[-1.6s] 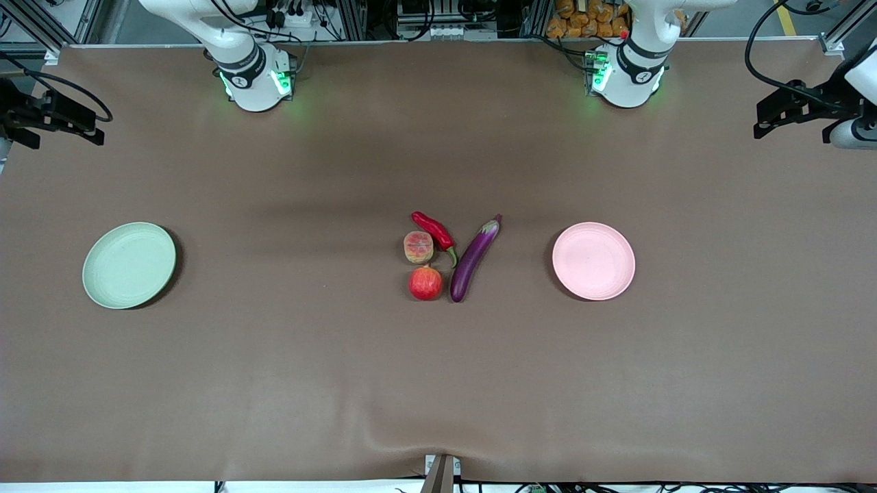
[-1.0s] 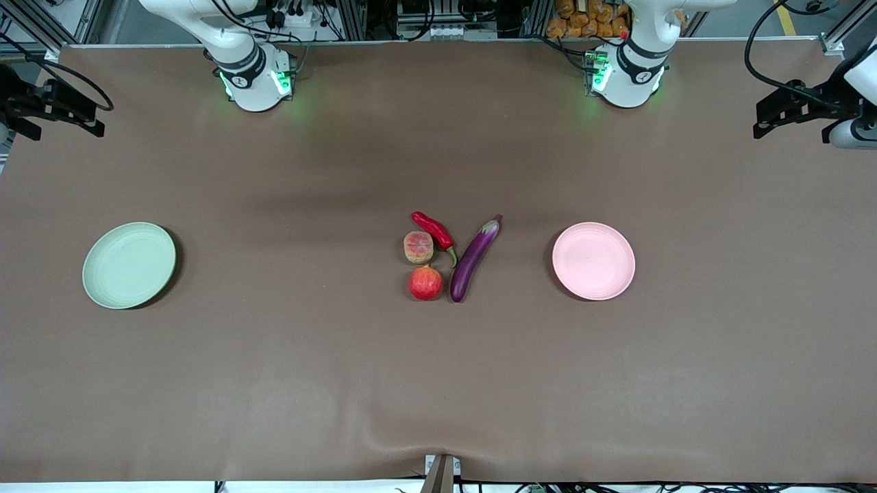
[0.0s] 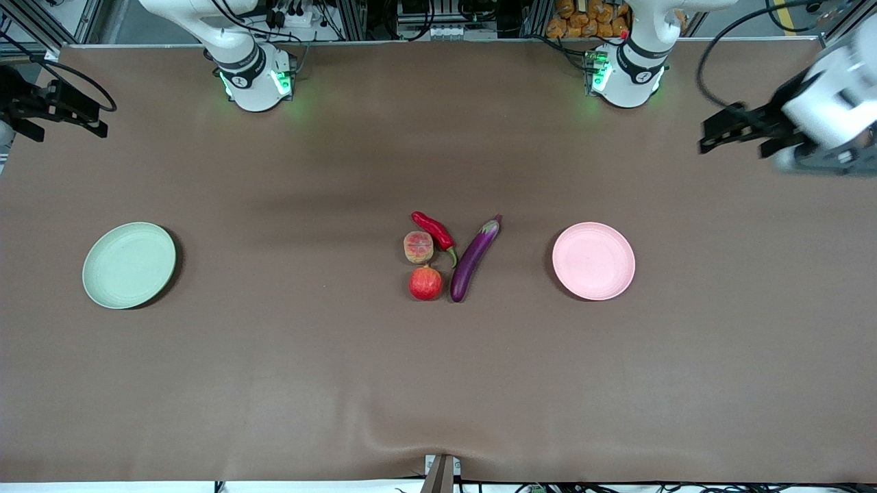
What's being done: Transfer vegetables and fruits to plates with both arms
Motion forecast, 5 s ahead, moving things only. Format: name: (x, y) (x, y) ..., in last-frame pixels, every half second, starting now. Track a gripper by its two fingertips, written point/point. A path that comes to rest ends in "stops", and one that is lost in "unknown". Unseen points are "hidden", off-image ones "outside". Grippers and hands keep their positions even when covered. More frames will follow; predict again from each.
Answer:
purple eggplant: (474, 259) (474, 259) (474, 259) (474, 259) (474, 259) (474, 259) (474, 259) (474, 259) (476, 266) (501, 279) (552, 285)
robot's left gripper: (699, 151)/(755, 154) (605, 222)/(655, 228) (523, 263)/(566, 273) (471, 253)/(508, 263) (467, 246)/(501, 261) (473, 248)/(506, 263) (461, 238)/(492, 253) (461, 239)/(492, 253) (472, 250)/(484, 256) (498, 282)/(513, 283) (560, 285)/(575, 283)
robot's right gripper: (46, 136)/(105, 132) (57, 134)/(114, 129) (60, 134)/(117, 128) (61, 134)/(118, 128) (62, 133)/(118, 128) (62, 133)/(118, 128) (62, 133)/(119, 128) (60, 133)/(116, 128) (62, 135)/(118, 130) (78, 159)/(130, 155) (147, 220)/(192, 218)

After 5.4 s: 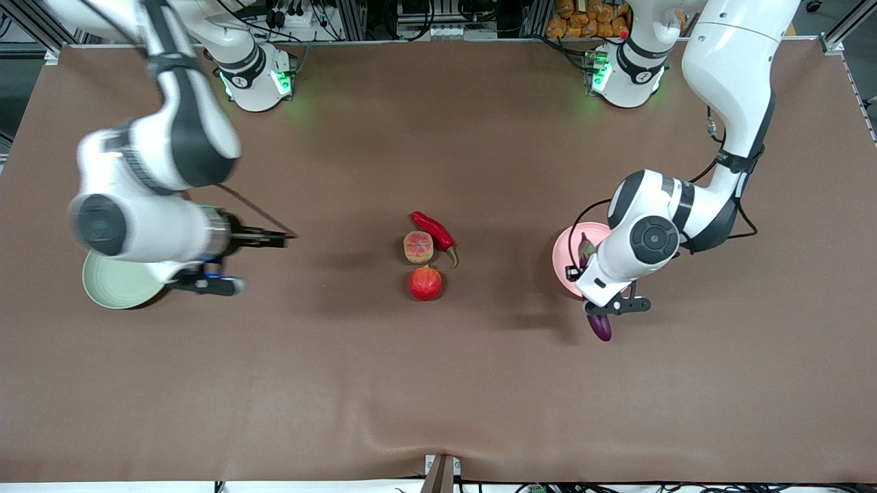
purple eggplant: (591, 289) (608, 271) (608, 266) (597, 265) stops
yellow-pink peach: (418, 246) (418, 246) (418, 246) (418, 246) (391, 242) (339, 235) (286, 227) (185, 221) (118, 233) (110, 245) (120, 250)
robot's left gripper: (580, 279)/(595, 278) (596, 261)/(611, 261) (597, 256)/(611, 255) (592, 254)/(609, 254) (579, 254)/(616, 254) (570, 261)/(608, 258) (558, 280)/(594, 263) (508, 260)/(538, 235) (440, 225)/(463, 197) (413, 234)/(432, 207) (419, 243)/(440, 216)
robot's right gripper: (241, 234)/(283, 239) (347, 246)/(385, 258) (387, 250)/(422, 262) (402, 241)/(435, 252) (403, 240)/(436, 251) (382, 240)/(409, 250) (284, 223)/(316, 232) (171, 220)/(203, 223) (100, 232)/(130, 228) (94, 245)/(123, 240) (93, 244)/(128, 236)

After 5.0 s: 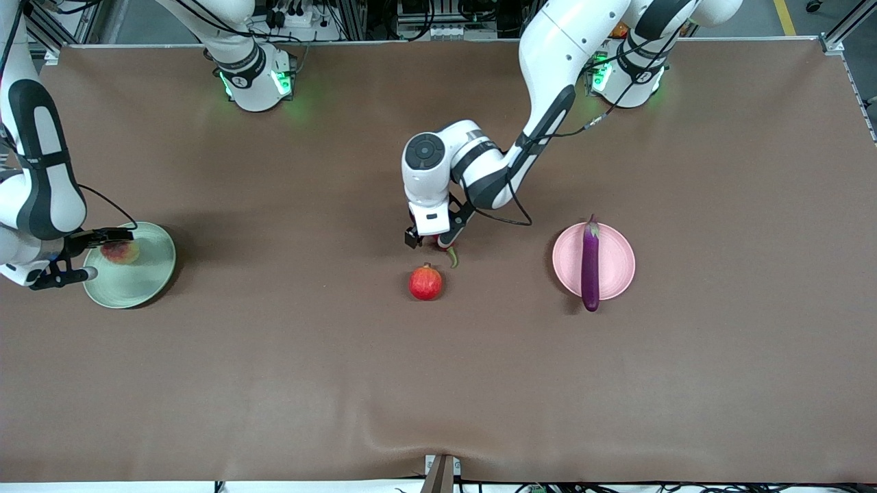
red chili pepper: (434, 234) (434, 234) (435, 237) (460, 235) (544, 242) (617, 254) (617, 261) hidden (612, 264) stops
yellow-pink peach: (121, 251) (123, 267) (125, 267) (123, 267) (117, 271) (110, 272) stops
red pomegranate: (426, 283) (426, 283) (426, 283) (426, 283) (426, 283) (426, 283) (426, 283) (426, 283) (426, 283) (396, 279) (303, 263)
robot's left gripper: (419, 243)/(439, 217) (423, 251)/(442, 226) (429, 246)/(437, 236) (450, 238)/(458, 227) (539, 253)/(551, 243) (613, 264)/(629, 261) (615, 270)/(630, 269) (614, 266)/(628, 265) (608, 266)/(647, 263) (619, 259)/(664, 254) (666, 236)/(716, 232)
robot's right gripper: (94, 244)/(128, 236) (109, 236)/(141, 232) (135, 226)/(166, 228) (178, 220)/(209, 229) (249, 228)/(280, 247) (347, 242)/(372, 270) (412, 256)/(433, 281) (411, 265)/(436, 286) (414, 276)/(434, 296) (383, 269)/(404, 291) (274, 244)/(303, 260)

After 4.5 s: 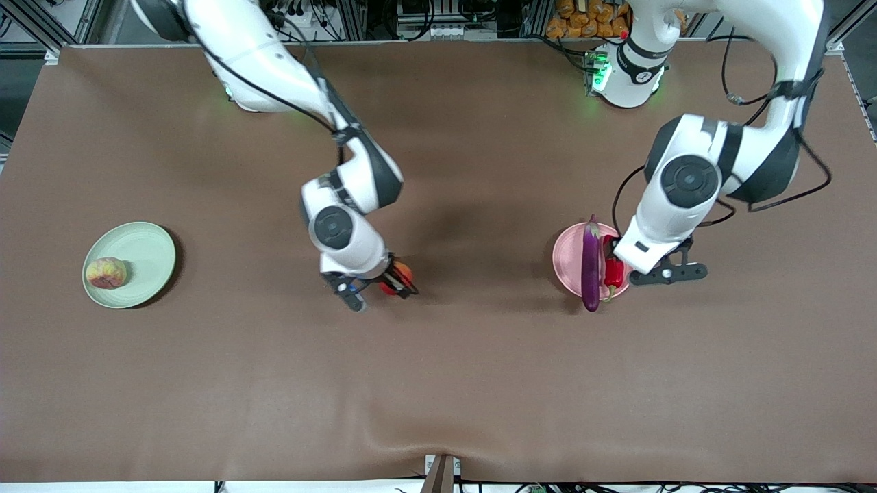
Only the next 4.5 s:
red pomegranate: (396, 279) (302, 263) (208, 247) (134, 235) (120, 239) (109, 242) stops
robot's left gripper: (620, 259)/(664, 253) (667, 236)/(717, 232) (725, 206)/(780, 204) (738, 162)/(799, 161) (757, 148)/(821, 149) (751, 148)/(813, 151) (751, 153)/(813, 156) (749, 160)/(811, 163) stops
robot's right gripper: (383, 269)/(404, 290) (272, 244)/(302, 260) (144, 233)/(175, 237) (119, 237)/(148, 238) (112, 241)/(145, 241) (115, 241)/(150, 237) (87, 247)/(132, 233) (78, 191)/(132, 182) (56, 160)/(113, 153) (64, 146)/(118, 141)

